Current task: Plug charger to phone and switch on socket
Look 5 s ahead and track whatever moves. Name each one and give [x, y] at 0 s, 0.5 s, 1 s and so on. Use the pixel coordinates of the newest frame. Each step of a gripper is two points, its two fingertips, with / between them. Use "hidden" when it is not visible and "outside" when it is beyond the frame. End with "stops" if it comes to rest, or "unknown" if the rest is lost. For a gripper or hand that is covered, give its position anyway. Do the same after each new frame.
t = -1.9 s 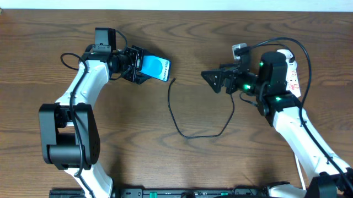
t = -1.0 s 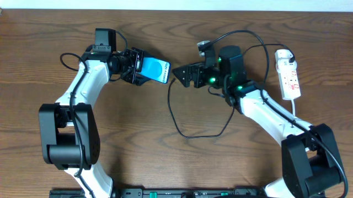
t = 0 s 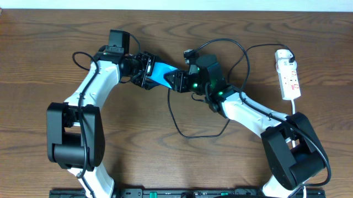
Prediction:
blue Galaxy smartphone: [163, 74] [165, 75] [165, 75] [167, 73] [175, 67] [179, 60] [181, 54] [182, 47] [182, 42] [181, 39] [179, 38]
robot's left gripper: [160, 82]/[166, 64] [162, 82]/[168, 64] [163, 82]/[169, 64] [163, 83]/[170, 63] [163, 85]/[171, 61] [166, 62]/[175, 43] [166, 60]/[175, 42] [167, 51]/[176, 34] [169, 42]/[177, 27] [171, 39]/[178, 25] [173, 37]/[177, 28]
robot's right gripper: [164, 75]/[172, 76] [165, 76]/[169, 76] [167, 76]/[167, 76] [169, 75]/[169, 75] [178, 69]/[178, 69] [185, 62]/[185, 62] [184, 56]/[184, 56] [184, 50]/[184, 50] [188, 40]/[188, 40] [188, 37]/[188, 37] [180, 40]/[180, 40]

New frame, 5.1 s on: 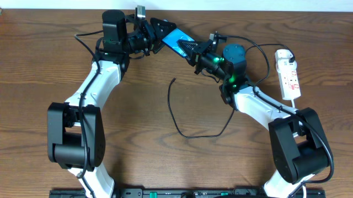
blue Galaxy smartphone: [178, 39] [176, 38] [174, 38] [172, 37] [168, 36] [145, 34] [127, 34] [125, 34] [120, 34] stops
robot's left gripper: [173, 37]/[177, 28] [173, 34]/[175, 29] [173, 32]/[174, 31] [174, 32]/[174, 31] [166, 29]/[166, 29] [143, 27]/[143, 26] [125, 27]/[125, 27] [123, 27]/[123, 27] [118, 27]/[118, 26] stops
robot's right gripper: [179, 41]/[179, 41] [179, 40]/[179, 40] [179, 39]/[179, 39] [181, 33]/[178, 45] [180, 36]/[182, 53] [179, 63]/[192, 74] [178, 71]/[191, 77] [171, 67]/[185, 72] [166, 76]/[177, 81] [163, 84]/[173, 88] [165, 84]/[171, 87]

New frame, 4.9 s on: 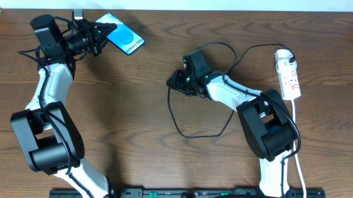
blue Galaxy smartphone: [120, 34] [121, 34] [121, 34] [121, 35] [122, 36] [124, 39] [128, 41] [132, 43] stops
black charging cable: [222, 96] [222, 96] [222, 96] [225, 95] [226, 92] [224, 92] [220, 92] [215, 91] stops
robot's left gripper: [118, 27]/[118, 27] [118, 27]/[118, 27] [118, 28]/[118, 27] [118, 28]/[118, 27] [120, 30]/[120, 29] [122, 33]/[122, 33] [131, 36]/[131, 36] stops
robot's right gripper: [165, 83]/[172, 86] [163, 86]/[168, 88] [165, 86]/[167, 87] [170, 83]/[170, 83] [174, 74]/[174, 74] [166, 81]/[166, 81] [157, 78]/[157, 78] [153, 80]/[153, 80] stops

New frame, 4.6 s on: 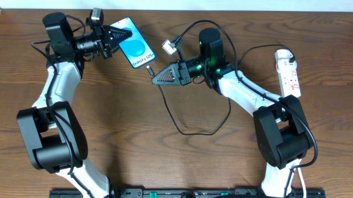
blue Galaxy smartphone: [132, 43] [133, 43] [134, 43] [134, 43] [134, 43] [135, 42] [135, 42] [136, 41] [136, 41] [138, 42] [142, 43]
robot's left gripper: [133, 36]/[133, 35] [133, 36]/[133, 36] [135, 37]/[135, 37] [135, 37]/[135, 37] [135, 37]/[135, 37] [135, 36]/[135, 36] [135, 36]/[135, 36] [135, 36]/[135, 36] [135, 36]/[135, 36] [136, 38]/[135, 37] [142, 39]/[142, 39]
robot's right gripper: [151, 81]/[151, 81] [151, 80]/[151, 80] [151, 80]/[151, 80] [151, 80]/[151, 80] [148, 81]/[148, 81] [147, 79]/[147, 79] [151, 75]/[151, 75] [153, 72]/[153, 72] [155, 71]/[155, 71] [156, 72]/[156, 72] [158, 76]/[158, 76]

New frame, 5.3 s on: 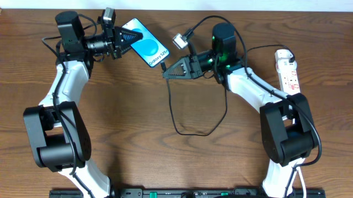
blue Galaxy smartphone: [145, 42] [146, 42] [147, 42] [146, 42] [145, 43] [129, 41] [117, 39] [118, 39] [122, 40] [125, 40] [133, 44]
black charging cable: [215, 91] [217, 90] [217, 90] [216, 90] [215, 90] [221, 98] [228, 104] [231, 104] stops
robot's left gripper: [144, 39]/[144, 39] [145, 39]/[145, 39] [145, 39]/[145, 39] [144, 40]/[144, 40] [144, 40]/[144, 40] [116, 36]/[116, 35] [114, 35]/[114, 35] [114, 35]/[114, 35] [114, 35]/[114, 35] [118, 36]/[118, 35] [126, 37]/[125, 36]
robot's right gripper: [163, 73]/[163, 73] [169, 68]/[169, 68] [168, 69]/[168, 69] [169, 69]/[167, 69] [168, 69]/[168, 69] [169, 79]/[169, 79] [188, 94]/[188, 94] [188, 91]/[196, 92] [187, 92]/[196, 93] [185, 98]/[187, 99] [186, 96]/[196, 98]

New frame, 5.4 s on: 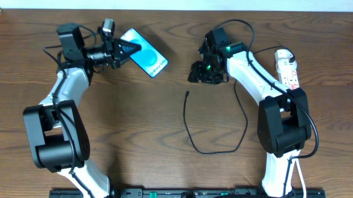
blue Galaxy smartphone: [143, 53] [163, 68] [163, 72] [164, 76] [164, 80] [165, 81] [165, 82] [150, 75] [135, 70] stops
robot's left gripper: [142, 51]/[142, 51] [160, 65]/[160, 64] [162, 73]/[162, 72] [162, 74]/[162, 73] [167, 75]/[167, 75] [169, 76]/[169, 76] [172, 78]/[172, 77] [151, 67]/[151, 66] [138, 62]/[138, 62] [135, 62]/[135, 61] [135, 62]/[135, 61]
robot's right gripper: [189, 79]/[201, 80] [182, 74]/[193, 74] [179, 74]/[190, 74] [172, 78]/[182, 78] [171, 78]/[181, 78] [172, 77]/[181, 77] [171, 77]/[180, 77] [181, 86]/[192, 87] [182, 95]/[191, 95] [182, 98]/[190, 98] [183, 98]/[186, 99]

